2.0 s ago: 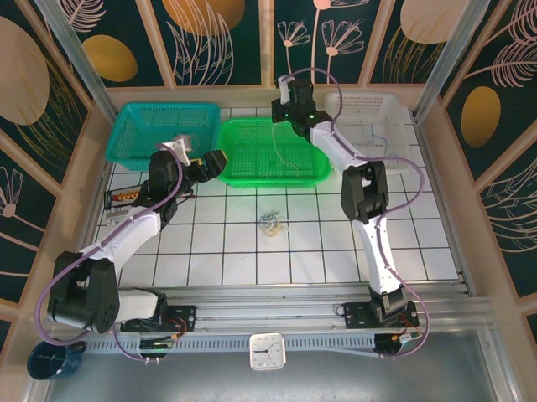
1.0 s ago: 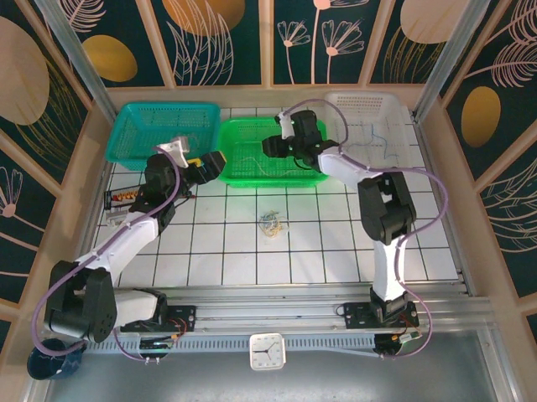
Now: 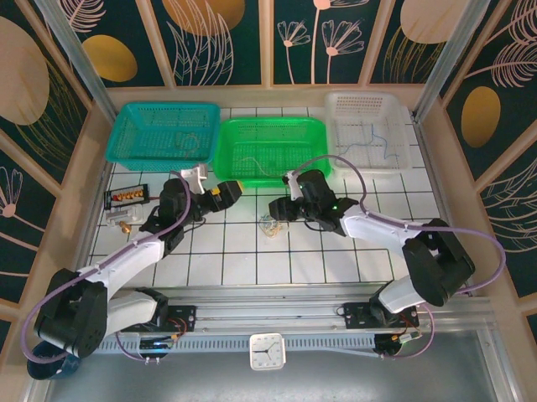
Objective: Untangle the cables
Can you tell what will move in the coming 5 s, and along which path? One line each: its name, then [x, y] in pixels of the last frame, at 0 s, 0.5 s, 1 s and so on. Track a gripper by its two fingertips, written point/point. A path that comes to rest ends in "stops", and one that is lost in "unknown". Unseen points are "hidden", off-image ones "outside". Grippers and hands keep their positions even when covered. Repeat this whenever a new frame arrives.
yellow-orange cable: [271, 225] [271, 225] [270, 226] [268, 214] [267, 210] [268, 212] [264, 213] [261, 214] [258, 214] [257, 209] [251, 189]
blue cable: [268, 221] [268, 221] [268, 222] [266, 210] [265, 207] [266, 209] [263, 209] [259, 210] [257, 210] stops
white cable: [271, 224] [271, 224] [269, 225] [268, 214] [267, 210] [268, 213] [264, 214] [261, 215] [258, 215] stops
yellow-orange cable: [272, 229] [272, 229] [271, 229] [269, 216] [268, 213] [269, 214] [266, 216] [263, 217] [261, 218] stops
robot's left gripper: [222, 190]/[240, 184] [220, 191]/[238, 184] [216, 186]/[235, 178] [221, 183]/[236, 174] [232, 186]/[246, 182] [239, 189]/[247, 178] [254, 194]/[259, 181] [261, 192]/[265, 177] [261, 184]/[263, 175] [260, 178]/[260, 178] [261, 163]/[261, 162]
robot's right gripper: [271, 208]/[281, 205] [272, 214]/[278, 213] [275, 212]/[275, 212] [271, 192]/[271, 192] [271, 187]/[271, 187] [271, 191]/[271, 191] [270, 189]/[270, 189] [267, 191]/[267, 191] [263, 197]/[263, 197] [262, 196]/[264, 195] [257, 201]/[268, 195]

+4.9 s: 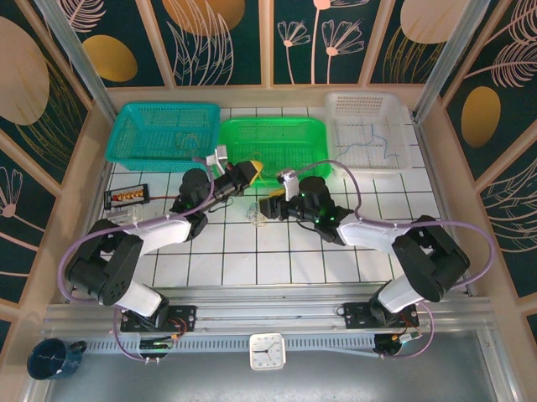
yellow-orange cable: [256, 193] [231, 172] [206, 150] [180, 128] [179, 139] [181, 142] stops
robot's left gripper: [261, 165]/[261, 165] [261, 150]/[261, 150] [222, 110]/[222, 110] [179, 96]/[179, 96] [156, 110]/[173, 98] [157, 105]/[178, 91] [192, 137]/[212, 127] [224, 191]/[243, 184] [236, 204]/[252, 202] [245, 211]/[255, 211] [250, 212]/[255, 212]
robot's right gripper: [259, 201]/[270, 196] [251, 203]/[262, 199] [257, 204]/[269, 199] [264, 200]/[276, 195] [270, 203]/[283, 198] [279, 196]/[292, 194] [303, 164]/[316, 165] [281, 192]/[293, 192] [264, 218]/[276, 218] stops

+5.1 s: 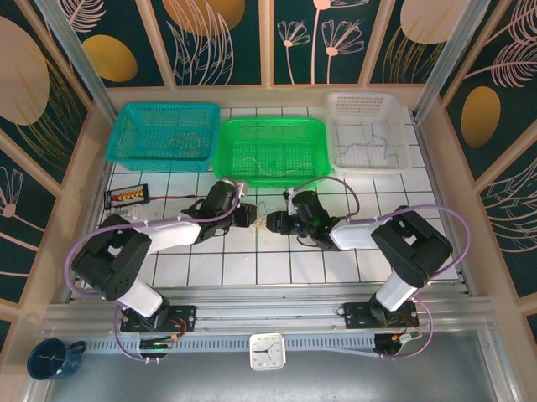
blue cable: [257, 212] [261, 209] [265, 205] [270, 201] [264, 199] [267, 198] [264, 194] [271, 177] [278, 159] [276, 157] [270, 166]
white cable: [258, 219] [261, 218] [265, 216] [272, 211] [265, 210] [268, 209] [265, 210] [268, 213] [271, 216] stops
yellow-orange cable: [261, 222] [264, 221] [269, 219] [274, 213] [266, 211] [269, 209] [267, 209] [270, 210] stops
robot's left gripper: [251, 212]/[255, 212] [255, 208]/[255, 208] [261, 197]/[261, 197] [263, 180]/[263, 180] [262, 178]/[262, 178] [262, 177]/[262, 177] [263, 176]/[263, 176] [265, 174]/[265, 174] [262, 157]/[262, 157] [261, 154]/[261, 154] [260, 162]/[261, 162]
robot's right gripper: [268, 220]/[276, 220] [269, 220]/[274, 220] [278, 221]/[279, 221] [285, 218]/[286, 218] [284, 215]/[293, 215] [281, 202]/[294, 200] [260, 197]/[273, 193] [260, 196]/[268, 194] [270, 207]/[275, 206] [272, 210]/[281, 209] [286, 191]/[297, 191]

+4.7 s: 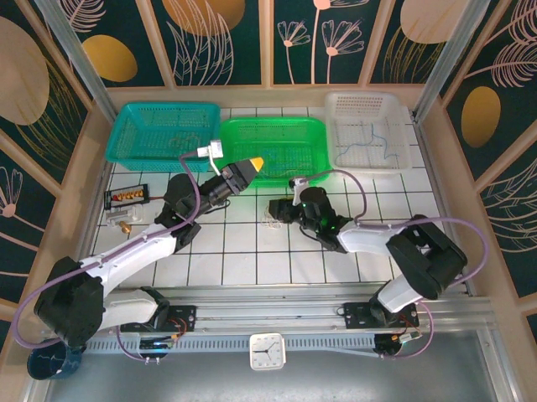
blue cable: [274, 161] [268, 169] [264, 175] [267, 171] [270, 167] [273, 165] [278, 165] [278, 164] [276, 168] [274, 175] [272, 165]
robot's left gripper: [261, 160]/[261, 160] [260, 163]/[260, 163] [260, 165]/[260, 165] [260, 165]/[260, 165] [260, 165]/[260, 165] [258, 177]/[258, 177] [256, 199]/[257, 199] [257, 199]/[257, 199] [250, 189]/[260, 194] [256, 162]/[270, 173] [273, 169]/[278, 173]
robot's right gripper: [271, 202]/[282, 200] [299, 182]/[309, 183] [299, 171]/[309, 175] [294, 158]/[299, 162] [285, 161]/[287, 164] [295, 145]/[295, 145] [304, 118]/[304, 118] [305, 118]/[305, 118] [293, 128]/[293, 128] [282, 140]/[282, 140] [269, 136]/[269, 135]

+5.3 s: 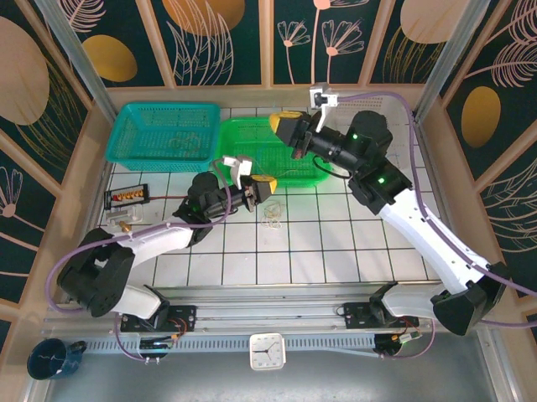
blue cable: [273, 147] [292, 135] [326, 133] [358, 138] [348, 143] stops
white cable: [272, 217] [272, 217] [272, 217] [272, 217] [272, 217] [272, 217] [272, 217] [272, 217] [271, 217] [266, 208] [266, 206]
yellow-orange cable: [273, 212] [273, 212] [273, 212] [273, 212] [273, 212] [273, 212] [273, 212] [273, 212] [272, 212] [267, 203] [267, 201]
robot's left gripper: [274, 180]/[276, 182] [275, 187]/[275, 187] [264, 186]/[275, 193] [247, 173]/[264, 182] [243, 174]/[260, 180] [236, 176]/[255, 179] [229, 179]/[249, 178] [222, 191]/[243, 184] [226, 192]/[247, 185] [236, 198]/[256, 192] [251, 197]/[262, 193]
robot's right gripper: [272, 118]/[272, 118] [295, 96]/[295, 96] [347, 78]/[348, 78] [390, 78]/[390, 78] [374, 118]/[374, 118] [360, 118]/[375, 126] [335, 127]/[349, 133] [277, 198]/[289, 198] [281, 211]/[282, 211] [273, 198]/[273, 198] [273, 199]/[273, 199]

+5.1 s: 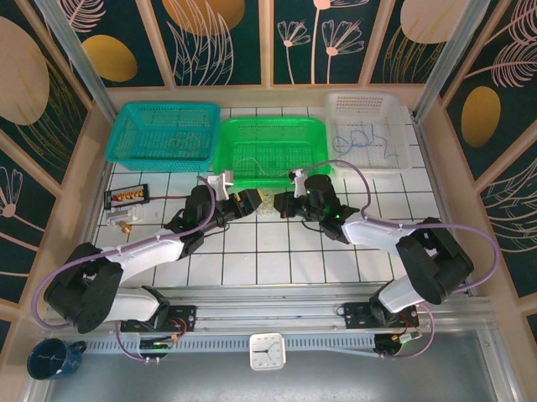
yellow-orange cable: [267, 200] [268, 201] [268, 200] [268, 200] [268, 200] [270, 202] [272, 202] [272, 202] [271, 201] [276, 203] [279, 200]
robot's left gripper: [253, 197]/[262, 194] [255, 200]/[264, 196] [258, 200]/[267, 196] [259, 201]/[265, 198] [261, 200]/[262, 199] [260, 199]/[262, 198] [258, 199]/[264, 197] [258, 201]/[264, 199] [261, 200]/[263, 199] [264, 193]/[264, 193] [270, 185]/[270, 185]
robot's right gripper: [273, 199]/[273, 199] [274, 200]/[274, 200] [274, 199]/[274, 199] [274, 199]/[274, 199] [275, 200]/[275, 200] [279, 201]/[279, 201] [279, 200]/[279, 200] [279, 200]/[279, 200] [279, 200]/[279, 200] [287, 203]/[287, 203] [285, 205]/[292, 205]

